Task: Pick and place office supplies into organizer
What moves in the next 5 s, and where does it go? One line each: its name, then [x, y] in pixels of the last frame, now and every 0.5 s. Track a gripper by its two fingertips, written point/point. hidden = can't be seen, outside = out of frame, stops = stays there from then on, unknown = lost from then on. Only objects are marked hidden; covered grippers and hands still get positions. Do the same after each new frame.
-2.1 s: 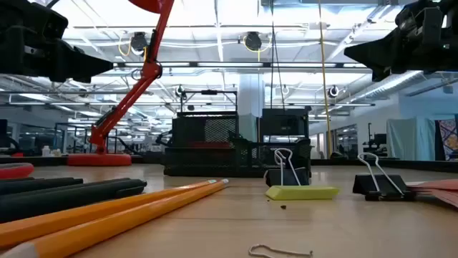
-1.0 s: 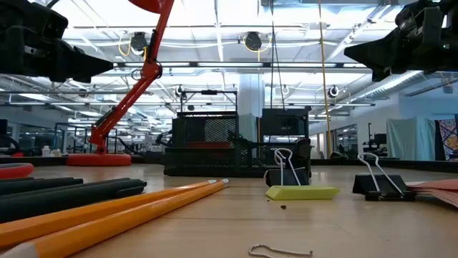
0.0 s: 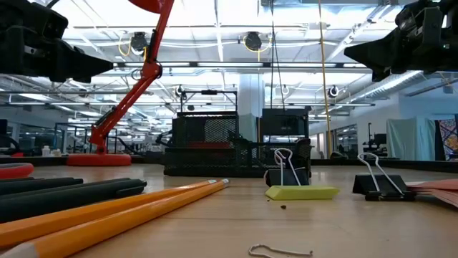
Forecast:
robot's left gripper: [113, 67]/[110, 66] [113, 67]/[110, 66] [113, 67]/[110, 66] [113, 67]/[110, 66] [114, 55]/[111, 53] [113, 45]/[110, 43] [113, 42]/[110, 40] [113, 42]/[111, 40] [112, 41]/[109, 39] [112, 41]/[109, 39] [111, 26]/[108, 25]
robot's right gripper: [346, 64]/[346, 64] [346, 64]/[346, 64] [346, 64]/[346, 64] [346, 58]/[346, 58] [347, 56]/[346, 56] [345, 35]/[344, 35] [308, 14]/[308, 14] outside outside [334, 14]/[309, 20] [347, 27]/[317, 34]

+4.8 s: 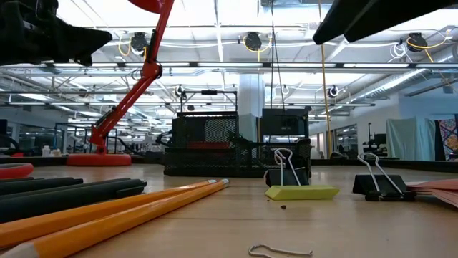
pink sticky note pad: [445, 192] [445, 192] [445, 192] [445, 192] [445, 192] [444, 192] [440, 192] [435, 191] [429, 187] [415, 171] [389, 139]
black binder clip: [382, 183] [382, 183] [382, 183] [382, 183] [382, 183] [382, 183] [379, 183] [375, 183] [370, 182] [368, 182] [364, 182]
robot's left gripper: [112, 37]/[109, 35] [111, 20]/[109, 18] [111, 21]/[110, 19] [112, 25]/[111, 23] [113, 29]/[111, 28] [114, 32]/[112, 31] stops
robot's right gripper: [348, 30]/[318, 36] [352, 12]/[320, 27] outside outside/[393, 24] outside outside outside outside outside [456, 149]/[455, 149] [417, 108]/[416, 108]

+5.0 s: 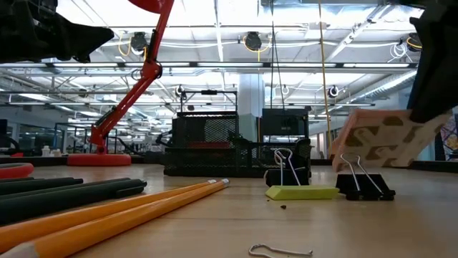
pink sticky note pad: [389, 139] [338, 120] [288, 101] [269, 103] [271, 123] [271, 136] [269, 145] [272, 153] [275, 161] [278, 166] [278, 166]
black mesh desk organizer: [235, 147] [235, 147] [235, 147] [235, 147] [235, 147] [235, 147] [235, 147] [238, 147] [242, 147] stops
robot's right gripper: [417, 108]/[416, 108] [362, 66]/[362, 66] [300, 68]/[300, 68] [279, 85]/[279, 85] [285, 109]/[285, 109] [278, 125]/[278, 125] [279, 133]/[279, 133] [275, 137]/[275, 137] [291, 163]/[291, 162] [287, 157]/[286, 148] [277, 100]/[277, 97]

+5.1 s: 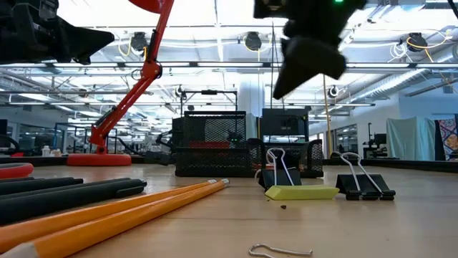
robot's left gripper: [114, 38]/[113, 37] [114, 38]/[113, 37] [116, 41]/[115, 40] [109, 65]/[106, 63] [103, 63]/[100, 60] [86, 74]/[80, 70] [90, 34]/[82, 29] outside [159, 4]/outside [197, 24]/[199, 15] [209, 121]/[215, 113]
robot's right gripper: [278, 95]/[278, 95] [293, 110]/[293, 110] [283, 87]/[283, 87] [313, 21]/[313, 21] [334, 37]/[334, 37] [324, 54]/[324, 54] [330, 41]/[330, 41] [333, 55]/[333, 55] [349, 44]/[349, 44] stops

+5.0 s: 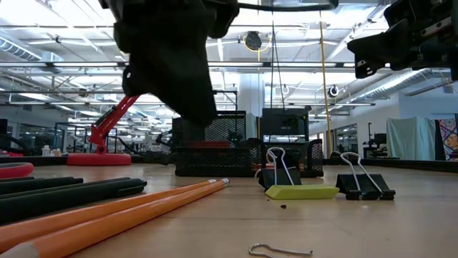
orange pencil: [118, 222] [118, 222] [118, 222] [118, 222] [118, 222] [118, 222] [118, 222] [141, 223] [198, 224] [255, 225] [278, 226]
silver paper clip: [280, 252] [280, 252] [280, 252] [280, 252] [280, 252] [280, 252] [280, 252] [287, 253] [305, 254] [323, 255] [330, 255]
robot's left gripper: [207, 121]/[212, 115] [209, 139]/[230, 121] [179, 155]/[194, 139] [177, 162]/[190, 148] [259, 95]/[295, 53] [186, 142]/[218, 135] [179, 151]/[203, 153] [177, 170]/[201, 176] [176, 184]/[199, 194] [156, 200]/[185, 212] [159, 207]/[170, 212]

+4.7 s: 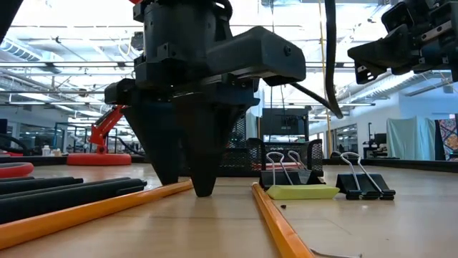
orange pencil: [93, 211] [106, 202] [137, 167] [194, 95] [244, 37] [268, 34] [256, 48] [240, 74] [235, 95] [233, 114] [229, 127]
orange pencil: [278, 226] [278, 226] [272, 226] [256, 225] [243, 225] stops
black binder clip: [364, 182] [364, 182] [374, 183] [398, 184] [417, 185] stops
black binder clip: [280, 177] [280, 177] [288, 177] [309, 177] [326, 177] stops
yellow eraser: [303, 192] [303, 192] [308, 192] [320, 193] [330, 193] stops
black pen: [68, 199] [73, 193] [76, 190] stops
robot's left gripper: [150, 203]/[179, 214] [169, 210]/[173, 212] [205, 197]/[208, 198] [253, 104]/[256, 102] outside [294, 15]/[295, 14] [278, 26]/[279, 25] [255, 52]/[256, 51] [249, 79]/[250, 78] [251, 101]/[252, 101] [247, 108]/[248, 108]
robot's right gripper: [350, 51]/[349, 51] [350, 51]/[349, 51] [350, 51]/[349, 51] [350, 53]/[349, 53] [350, 53]/[349, 53] [350, 55]/[350, 55] [351, 61]/[351, 61] [350, 63]/[350, 63] [349, 64]/[349, 64] [349, 68]/[348, 68] [349, 68]/[348, 68]

